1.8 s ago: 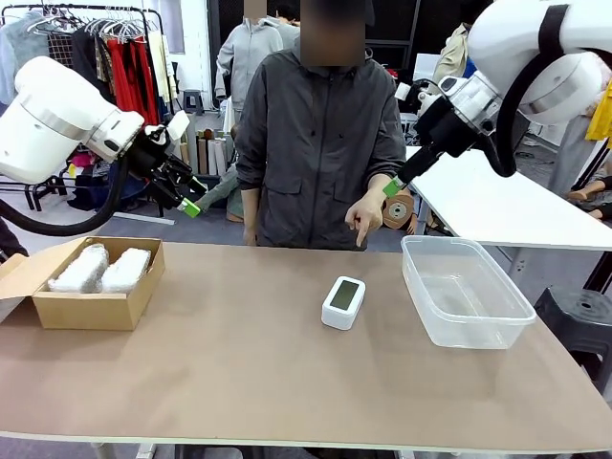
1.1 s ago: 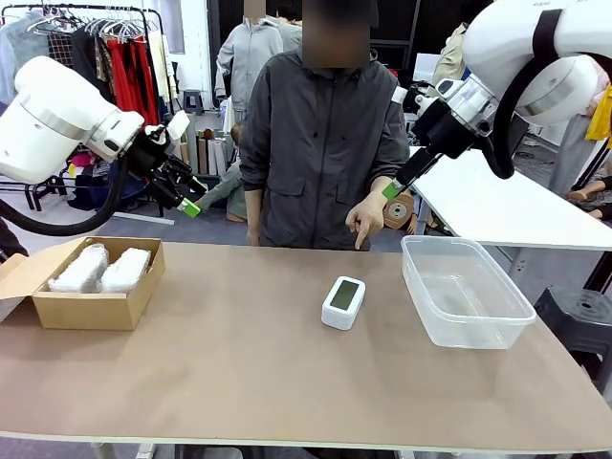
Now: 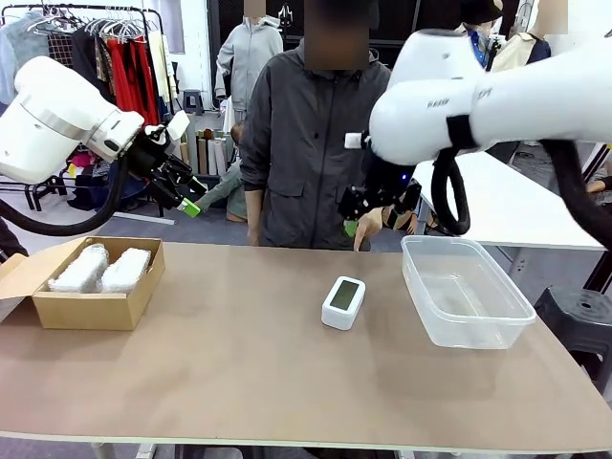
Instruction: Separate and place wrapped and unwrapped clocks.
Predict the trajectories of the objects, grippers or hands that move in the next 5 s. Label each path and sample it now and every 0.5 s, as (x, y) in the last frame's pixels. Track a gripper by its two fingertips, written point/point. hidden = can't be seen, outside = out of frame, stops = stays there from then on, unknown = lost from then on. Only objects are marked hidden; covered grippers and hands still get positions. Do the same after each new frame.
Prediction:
robot's right gripper: (390, 224)/(351, 229) (389, 248)/(349, 250) (385, 252)/(346, 252) (382, 257)/(342, 254) (356, 275)/(321, 260) (361, 289)/(328, 275) (365, 293)/(331, 279) (368, 301)/(335, 288) (365, 303)/(332, 289) stops

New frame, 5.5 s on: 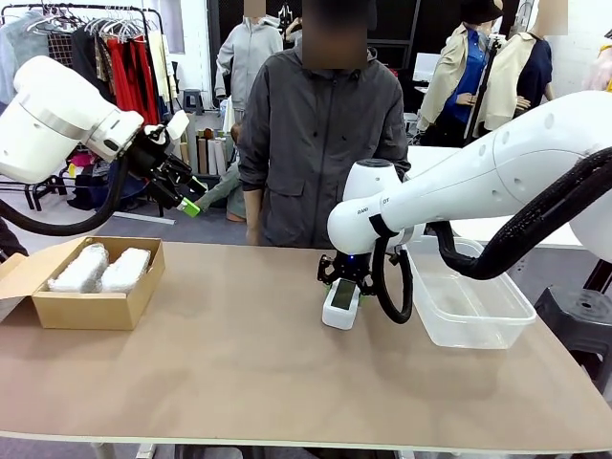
white digital clock: (341, 302) (351, 293) (360, 271) (345, 231) (344, 203) (348, 194) stops
robot's right gripper: (359, 304)/(331, 295) (364, 298)/(334, 292) (373, 265)/(339, 270) (357, 222)/(323, 235) (354, 189)/(318, 201) (361, 174)/(325, 185) stops

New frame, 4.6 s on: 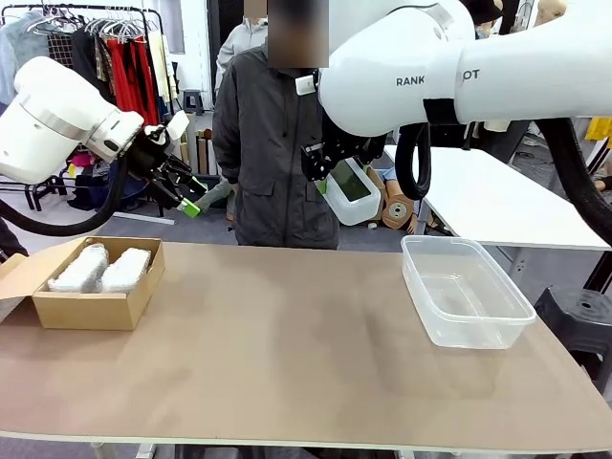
white digital clock: (348, 191) (348, 191) (354, 180) (400, 203) (446, 226) (472, 241) (471, 242) (459, 241) (457, 256) (455, 271) (453, 284)
robot's right gripper: (359, 177)/(323, 188) (359, 177)/(323, 188) (363, 164)/(329, 177) (415, 182)/(387, 195) (466, 224)/(438, 232) (476, 230)/(447, 236) (474, 232)/(445, 238) (466, 236)/(437, 235) (471, 254)/(442, 251) (464, 266)/(436, 263) (463, 280)/(435, 277)

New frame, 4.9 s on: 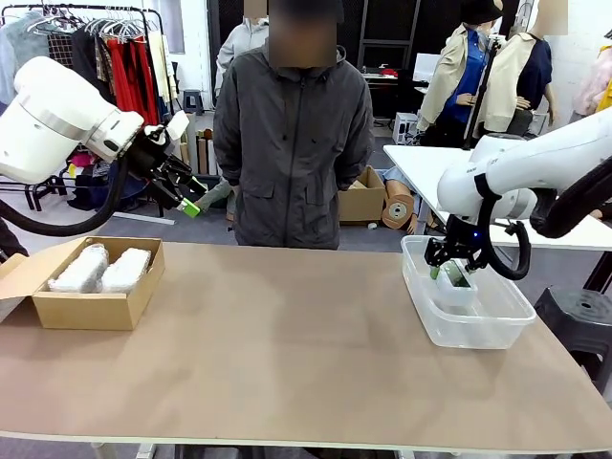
white digital clock: (453, 283) (453, 287) (452, 291) stops
robot's right gripper: (463, 278)/(435, 276) (462, 278)/(434, 275) (462, 283)/(434, 280) (461, 291)/(434, 288) (462, 292)/(434, 289) (466, 290)/(432, 287) (471, 280)/(436, 278) (475, 274)/(440, 273) (475, 275)/(440, 274) (475, 275)/(440, 274) (472, 265)/(439, 269)

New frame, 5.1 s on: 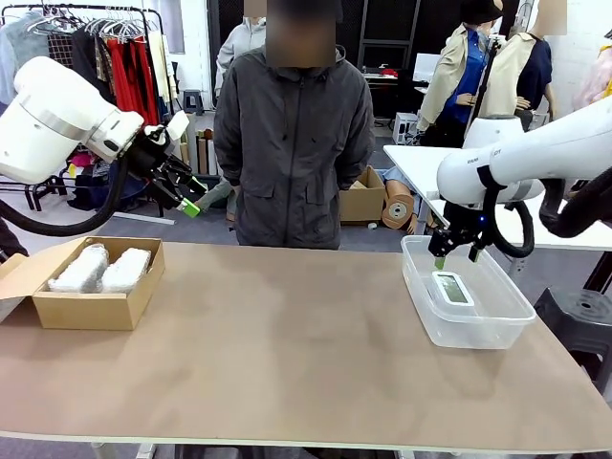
robot's right gripper: (472, 259)/(441, 265) (457, 231)/(438, 247) (424, 224)/(433, 249) (420, 225)/(433, 248) (405, 223)/(415, 245) (376, 196)/(382, 218) (370, 193)/(376, 212) stops

